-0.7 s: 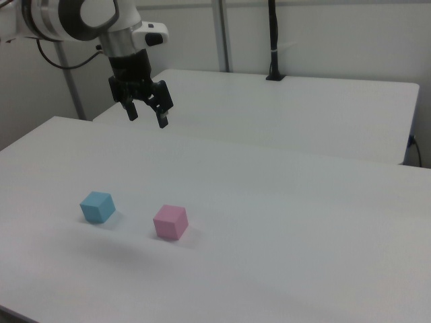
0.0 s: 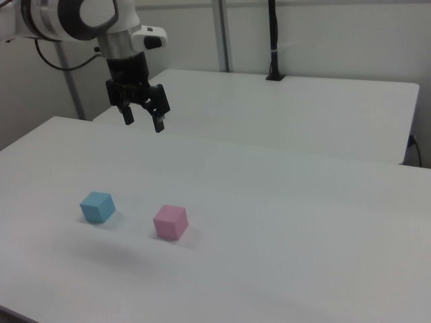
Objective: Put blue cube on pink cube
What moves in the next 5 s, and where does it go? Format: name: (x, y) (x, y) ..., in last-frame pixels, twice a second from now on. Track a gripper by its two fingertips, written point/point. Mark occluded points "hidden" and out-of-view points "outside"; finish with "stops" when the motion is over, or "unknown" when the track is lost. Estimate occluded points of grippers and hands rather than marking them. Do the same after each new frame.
blue cube: (98, 207) (98, 207) (98, 207) (98, 207) (98, 207) (98, 207) (100, 199) (107, 178) (121, 171) (144, 188) (168, 204)
black robot gripper: (129, 123)/(160, 131) (118, 123)/(149, 130) (108, 124)/(139, 130) (97, 124)/(128, 129) (75, 150)/(105, 155) (78, 181)/(106, 185) (86, 194)/(113, 198) (93, 175)/(119, 181) (107, 169)/(131, 176) (131, 185)/(155, 192) (154, 201)/(178, 208)

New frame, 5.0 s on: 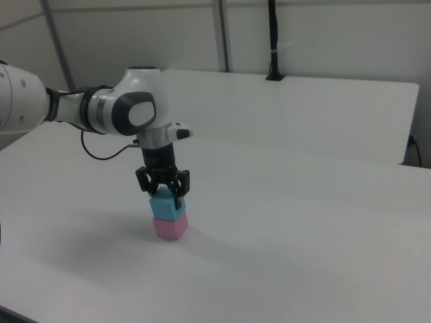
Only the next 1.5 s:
black robot gripper: (154, 201)/(178, 208) (151, 182)/(179, 187) (147, 163)/(179, 167) (115, 139)/(146, 145)

